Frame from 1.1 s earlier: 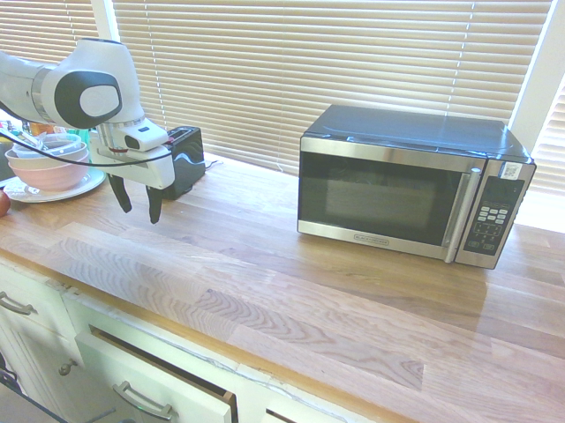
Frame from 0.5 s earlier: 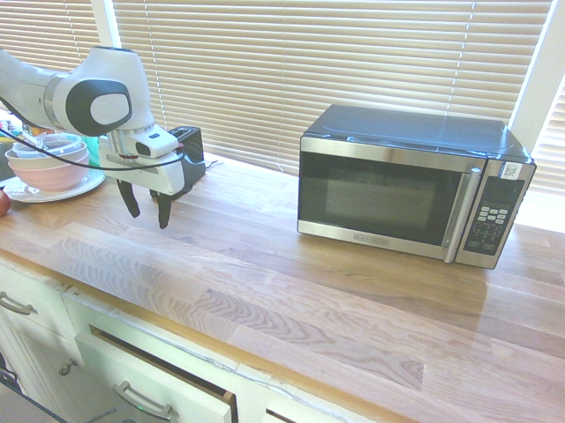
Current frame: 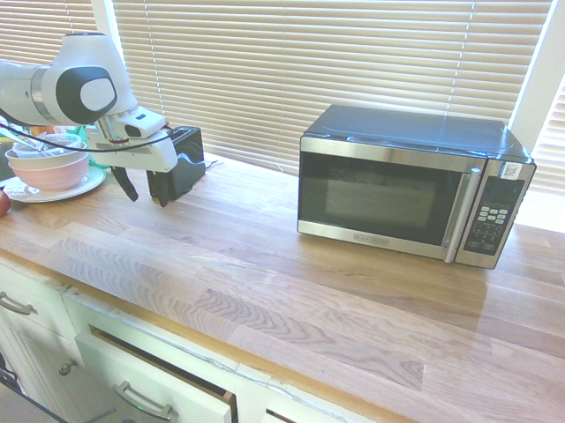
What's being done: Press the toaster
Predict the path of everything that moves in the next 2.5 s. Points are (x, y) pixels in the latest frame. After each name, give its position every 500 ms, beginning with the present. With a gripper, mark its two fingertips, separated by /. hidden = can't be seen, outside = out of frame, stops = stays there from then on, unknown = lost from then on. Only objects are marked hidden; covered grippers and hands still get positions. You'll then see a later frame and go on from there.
gripper: (164, 202)/(135, 198) (170, 177)/(141, 175) (170, 164)/(143, 165) (155, 150)/(142, 152) (152, 144)/(150, 144) (149, 144)/(149, 144)

